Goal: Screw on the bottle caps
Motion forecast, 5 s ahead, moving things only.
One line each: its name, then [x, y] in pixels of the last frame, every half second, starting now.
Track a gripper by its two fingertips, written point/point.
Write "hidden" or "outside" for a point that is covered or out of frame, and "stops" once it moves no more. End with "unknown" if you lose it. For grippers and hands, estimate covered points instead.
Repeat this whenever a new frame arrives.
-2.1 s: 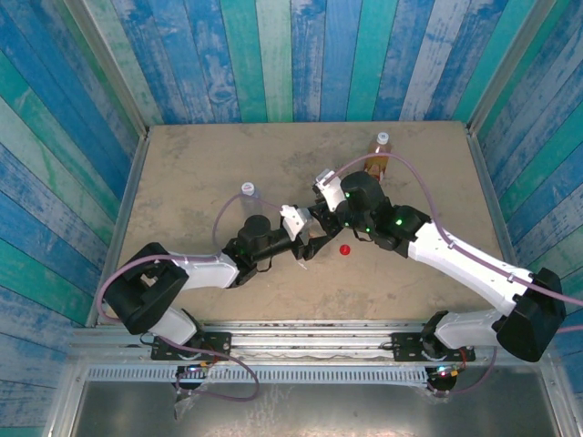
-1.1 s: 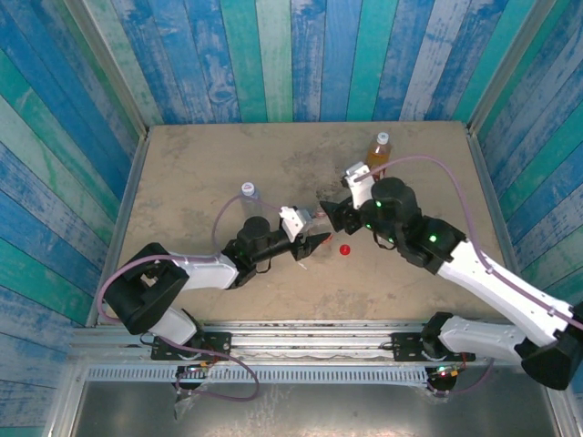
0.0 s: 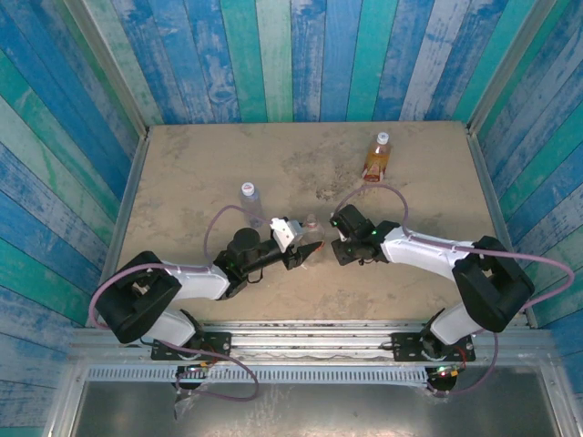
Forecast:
robot's right gripper: [337, 251]/[350, 246] [341, 250]/[352, 246] [341, 249]/[350, 246] [340, 249]/[349, 246] [340, 249]/[349, 246] [339, 239]/[348, 235] [333, 220]/[342, 215] [321, 205]/[329, 199] [309, 215]/[317, 207] [307, 221]/[314, 213] [308, 222]/[315, 214]

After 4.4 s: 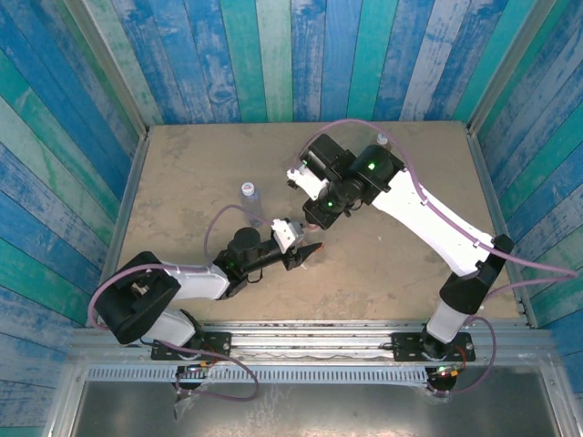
robot's right gripper: [308, 220]/[315, 212] [308, 222]/[314, 214] [308, 222]/[315, 215] [308, 223]/[314, 215] [307, 224]/[316, 215] [304, 228]/[319, 210] [306, 217]/[325, 200] [312, 214]/[329, 204] [315, 208]/[328, 202] [315, 210]/[324, 205] [316, 211]/[325, 206]

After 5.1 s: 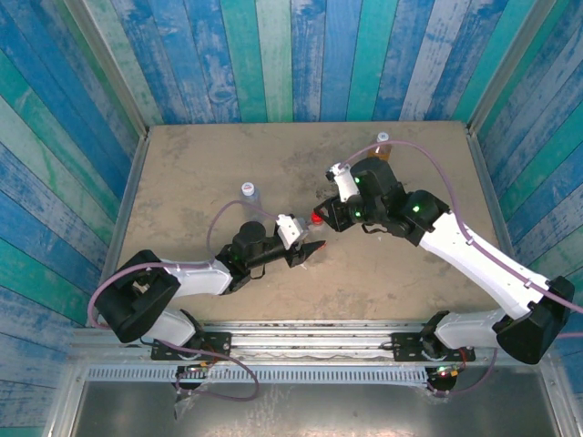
robot's right gripper: [316, 211]/[325, 206] [317, 213]/[326, 208] [318, 219]/[326, 214] [316, 216]/[326, 211] [316, 211]/[324, 207] [315, 208]/[322, 205] [313, 209]/[324, 203] [309, 214]/[325, 201] [307, 222]/[321, 203] stops

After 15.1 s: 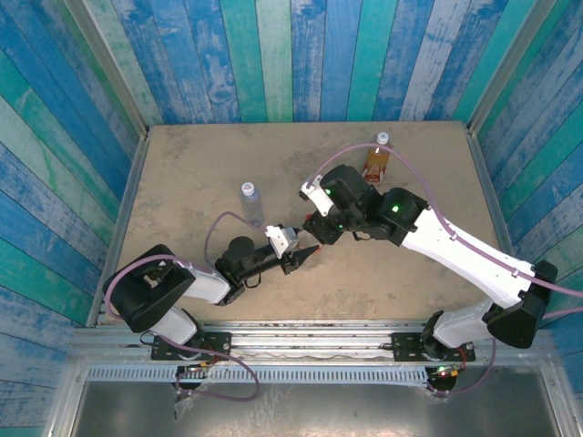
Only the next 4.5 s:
robot's right gripper: [305, 226]/[319, 210] [304, 223]/[320, 209] [311, 211]/[323, 204] [312, 214]/[322, 208] stops

